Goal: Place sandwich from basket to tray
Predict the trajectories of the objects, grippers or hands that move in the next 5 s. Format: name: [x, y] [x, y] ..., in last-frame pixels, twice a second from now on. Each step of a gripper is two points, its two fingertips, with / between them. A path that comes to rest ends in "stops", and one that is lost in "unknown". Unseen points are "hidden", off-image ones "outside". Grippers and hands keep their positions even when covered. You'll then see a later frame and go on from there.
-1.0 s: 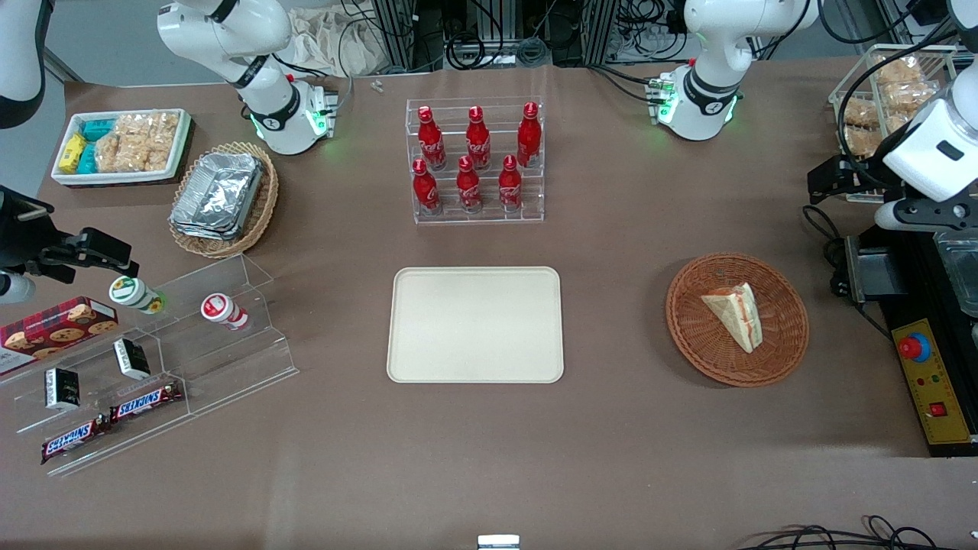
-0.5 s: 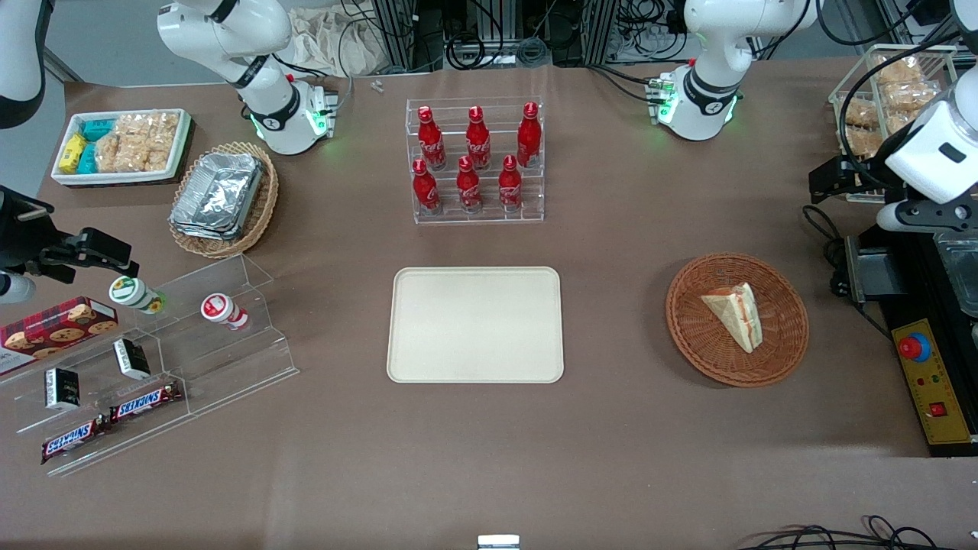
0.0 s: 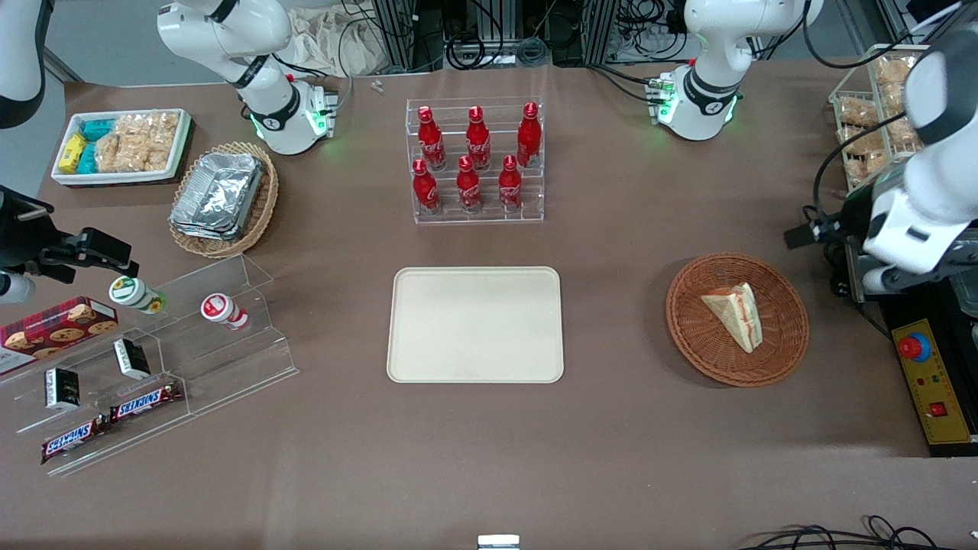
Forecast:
wrapped triangular sandwich: [735, 315] [735, 315] [733, 306] [731, 296] [729, 287] [630, 298] [544, 308] [533, 316] stops
right gripper: [883, 287]/[929, 287] [811, 307]/[850, 301] [786, 304]/[818, 296] [762, 300]/[787, 292] [737, 296]/[755, 287] [629, 309]/[649, 304] [534, 321]/[556, 321] [528, 332]/[554, 332] [583, 324]/[628, 323] [727, 288]/[780, 285] [848, 220]/[903, 218]

